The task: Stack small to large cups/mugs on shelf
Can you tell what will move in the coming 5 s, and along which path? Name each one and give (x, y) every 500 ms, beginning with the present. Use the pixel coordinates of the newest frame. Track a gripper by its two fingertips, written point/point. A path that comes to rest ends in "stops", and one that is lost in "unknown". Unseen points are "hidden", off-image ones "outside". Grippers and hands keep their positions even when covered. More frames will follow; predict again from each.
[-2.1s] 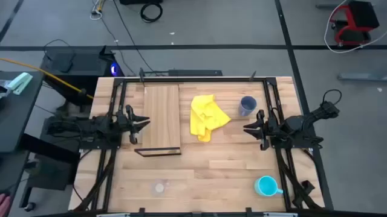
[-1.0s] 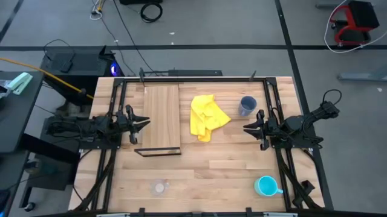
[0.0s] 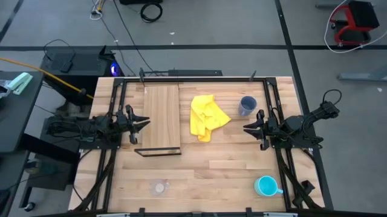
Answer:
robot's left gripper: (150, 118)/(150, 121) (150, 118)/(150, 121) (149, 118)/(150, 121) (146, 114)/(145, 116) stops
robot's right gripper: (243, 130)/(243, 127) (243, 130)/(243, 127) (251, 122)/(250, 119) (277, 100)/(274, 98) (272, 86)/(272, 85) (271, 89)/(275, 88) (268, 98)/(273, 97) (269, 96)/(274, 96) (269, 96)/(274, 96) (269, 96)/(274, 96) (267, 98)/(272, 98)

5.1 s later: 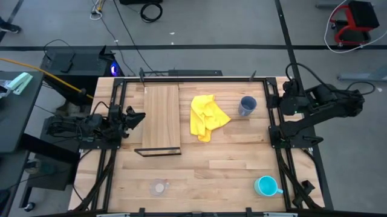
gray-blue mug: (247, 106) (247, 106) (247, 106) (247, 106) (247, 106) (247, 106) (246, 108) (243, 113) (240, 118) (237, 124) (229, 135)
robot's right gripper: (266, 99)/(271, 99) (262, 105)/(268, 105) (264, 101)/(270, 101) (256, 96)/(262, 96) (254, 99)/(260, 98) (254, 103)/(259, 102) (250, 105)/(255, 105) (250, 104)/(251, 104) (248, 102)/(249, 102) (240, 121)/(240, 120) (227, 138)/(227, 137)

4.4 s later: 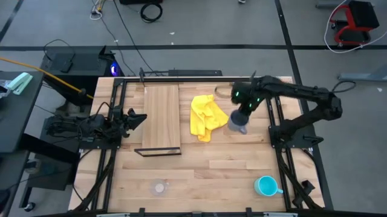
gray-blue mug: (238, 122) (230, 132) (222, 143) (218, 143) (216, 141) stops
robot's left gripper: (147, 115)/(147, 117) (147, 115)/(147, 117) (147, 115)/(147, 117) (147, 116)/(147, 117) (148, 116)/(147, 117) (147, 115)/(147, 117) (151, 111)/(151, 114) (171, 109)/(172, 112) (197, 117)/(198, 120) (207, 125)/(209, 127) (206, 132)/(209, 134)
robot's right gripper: (241, 115)/(241, 115) (230, 136)/(230, 136) (221, 138)/(221, 137) (216, 134)/(216, 133) (215, 134)/(215, 132) (214, 132)/(215, 128) (216, 125)/(218, 121) (233, 123)/(235, 119) (250, 129)/(253, 125) (257, 137)/(259, 134) (254, 142)/(257, 138)

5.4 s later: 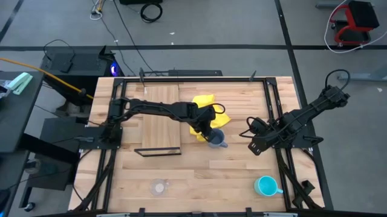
gray-blue mug: (216, 139) (216, 139) (216, 140) (214, 130) (203, 110) (183, 97) (164, 94) stops
robot's left gripper: (207, 132)/(210, 135) (208, 133)/(210, 135) (208, 133)/(209, 134) (216, 128)/(216, 128) (189, 97)/(190, 98) (174, 89)/(174, 90) (156, 87)/(157, 87) (156, 90)/(156, 90) (155, 87)/(155, 87) (154, 87)/(155, 87) (153, 90)/(154, 90)
robot's right gripper: (253, 141)/(256, 138) (252, 142)/(255, 138) (251, 142)/(254, 139) (251, 142)/(254, 139) (254, 141)/(257, 138) (252, 140)/(254, 136) (250, 135)/(252, 132) (249, 133)/(251, 130) stops

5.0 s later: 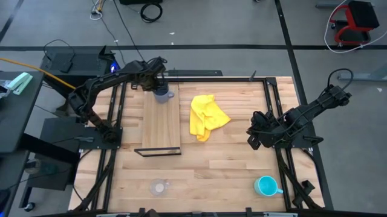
turquoise mug: (267, 186) (267, 186) (267, 186) (267, 186) (267, 186) (267, 186) (266, 186) (266, 185) (261, 182) (245, 166) (231, 144)
robot's left gripper: (153, 90)/(154, 90) (153, 90)/(157, 90) (151, 87)/(156, 87) (166, 95)/(169, 96) (171, 113)/(174, 115) (171, 112)/(174, 115) (171, 113)/(174, 115) (171, 113)/(174, 115) (171, 113)/(174, 115) (171, 113)/(174, 115) (176, 110)/(179, 112)
robot's right gripper: (247, 132)/(249, 130) (247, 132)/(249, 130) (247, 132)/(249, 130) (259, 150)/(261, 147) (276, 168)/(278, 164) (271, 178)/(274, 174) (269, 180)/(273, 175) (270, 181)/(273, 177) (266, 176)/(267, 176) (249, 160)/(249, 160) (233, 132)/(234, 132)

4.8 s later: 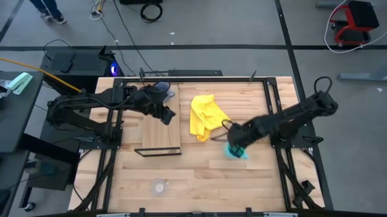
turquoise mug: (235, 150) (225, 134) (223, 137) (222, 139) (221, 138) (220, 138) (220, 138) (220, 138) (220, 138) (218, 137) (216, 136)
robot's left gripper: (173, 112)/(176, 114) (178, 111)/(180, 113) (180, 112)/(183, 114) (180, 112)/(183, 114) (180, 112)/(183, 114) (185, 112)/(188, 114) (206, 125)/(208, 127) (210, 128)/(212, 129) (215, 129)/(216, 131) (213, 130)/(214, 131) (211, 130)/(213, 132)
robot's right gripper: (240, 143)/(240, 143) (229, 127)/(229, 127) (227, 131)/(227, 131) (225, 132)/(225, 131) (222, 133)/(223, 130) (223, 125)/(225, 123) (245, 131)/(247, 129) (241, 149)/(243, 147) (234, 144)/(236, 142) (233, 145)/(235, 143) (228, 142)/(230, 140)

